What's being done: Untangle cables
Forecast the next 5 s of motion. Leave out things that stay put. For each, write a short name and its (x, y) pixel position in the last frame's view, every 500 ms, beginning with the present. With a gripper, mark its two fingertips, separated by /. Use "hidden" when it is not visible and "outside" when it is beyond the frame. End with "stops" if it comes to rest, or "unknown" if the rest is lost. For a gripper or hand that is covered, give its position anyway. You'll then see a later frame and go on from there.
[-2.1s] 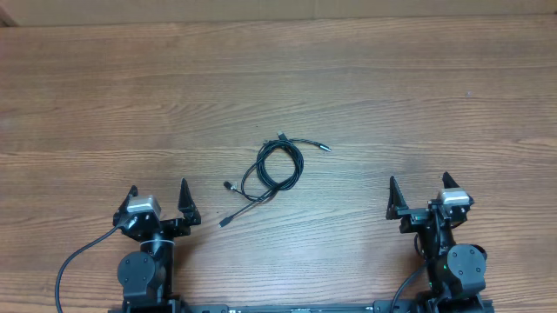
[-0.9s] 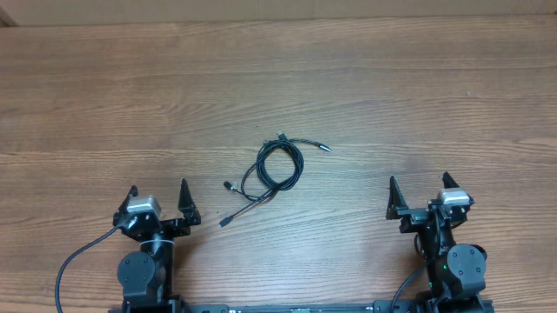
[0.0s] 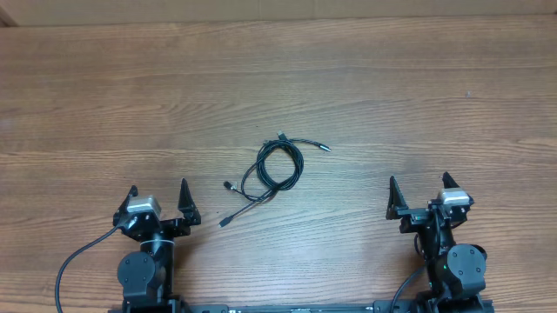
robot's left gripper: (138, 188)/(183, 181) (138, 188)/(183, 181) (138, 188)/(183, 181) (132, 195)/(183, 193) (159, 184)/(210, 199) (187, 182)/(226, 178) (201, 176)/(221, 169) (227, 160)/(227, 160) (240, 124)/(241, 124) (254, 133)/(264, 134) (260, 142)/(273, 145)
robot's right gripper: (395, 180)/(442, 175) (395, 180)/(442, 175) (394, 180)/(441, 175) (390, 194)/(435, 185) (393, 202)/(438, 182) (351, 150)/(383, 146) (332, 148)/(361, 163) (338, 151)/(366, 166) (352, 170)/(352, 170) (346, 158)/(346, 158) (320, 146)/(326, 148)

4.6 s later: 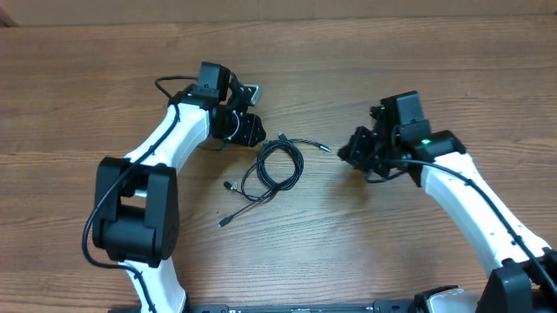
tangled black cables: (274, 172) (274, 172) (274, 172) (277, 171) (279, 170) (282, 171) (289, 174) stops
robot's left gripper: (255, 135)/(266, 137) (262, 144)/(273, 147) (258, 146)/(270, 151) (268, 150)/(268, 151) (258, 145)/(268, 148) (259, 147)/(267, 150) (266, 147)/(278, 151) (263, 146)/(282, 152) (253, 140)/(278, 146) (240, 140)/(270, 142) (249, 140)/(281, 145)
robot's right gripper: (338, 153)/(340, 154) (320, 145)/(327, 148) (318, 147)/(330, 153) (307, 144)/(341, 159) stops

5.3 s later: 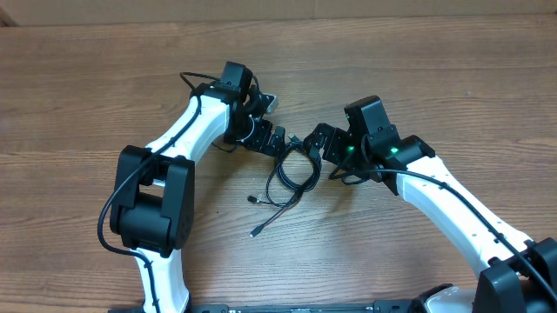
tangled black cables: (292, 176) (292, 176) (292, 176) (292, 176) (292, 176) (291, 173) (291, 151) (293, 145) (287, 147) stops
robot's left gripper: (252, 141)/(283, 148) (214, 141)/(249, 136) (215, 141)/(250, 136) (237, 138)/(268, 138) (216, 141)/(251, 137) (215, 141)/(250, 137) (222, 139)/(253, 135) (260, 134)/(273, 139) (265, 131)/(274, 138) (266, 130)/(274, 137) (266, 126)/(273, 132)
robot's right gripper: (307, 144)/(341, 159) (302, 152)/(303, 152) (279, 162)/(290, 163) (293, 153)/(305, 156) (275, 160)/(290, 164) (275, 156)/(278, 157) (276, 118)/(276, 118) (282, 129)/(282, 130) (280, 128)/(283, 133) (264, 134)/(269, 138) (267, 130)/(268, 131)

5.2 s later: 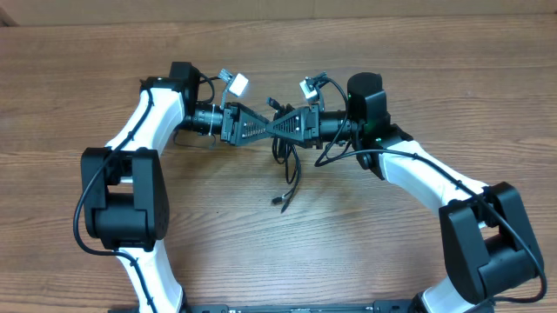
tangled black cables: (285, 147) (291, 138) (282, 146) (272, 154) (261, 147) (259, 142) (264, 142) (270, 145) (277, 149) (285, 156) (286, 157)
robot's left gripper: (269, 123)/(274, 130) (263, 126)/(272, 134) (260, 124)/(269, 131) (270, 125)/(275, 134) (291, 137)/(291, 138) (271, 128)/(272, 129) (263, 135)/(264, 135) (265, 137)/(266, 137) (272, 140)/(275, 140) (261, 141)/(277, 140) (266, 139)/(277, 140)
robot's right gripper: (271, 128)/(272, 129) (282, 117)/(282, 117) (275, 131)/(275, 131) (262, 144)/(262, 144) (265, 138)/(265, 138) (274, 130)/(280, 138) (271, 139)/(289, 144) (267, 131)/(289, 133) (286, 132)/(287, 132) (295, 141)/(295, 141) (294, 142)/(295, 142)

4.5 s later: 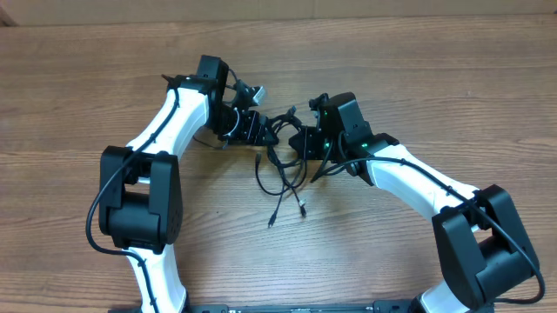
tangled black cables: (285, 156) (286, 157) (287, 158) (288, 158) (288, 159) (292, 156) (295, 156) stops
robot's left gripper: (261, 141)/(277, 140) (266, 139)/(277, 140) (244, 143)/(264, 142) (266, 144)/(278, 143) (276, 150)/(278, 150) (279, 146)/(279, 146) (272, 139)/(273, 139) (267, 137)/(272, 135) (284, 150)/(292, 151) (282, 149)/(283, 149) (267, 143)/(274, 142)
robot's right gripper: (295, 141)/(295, 141) (294, 142)/(295, 142) (296, 145)/(297, 145) (297, 145)/(297, 145) (297, 146)/(297, 146) (303, 147)/(303, 147) (306, 146)/(306, 146) (311, 146)/(311, 146) stops

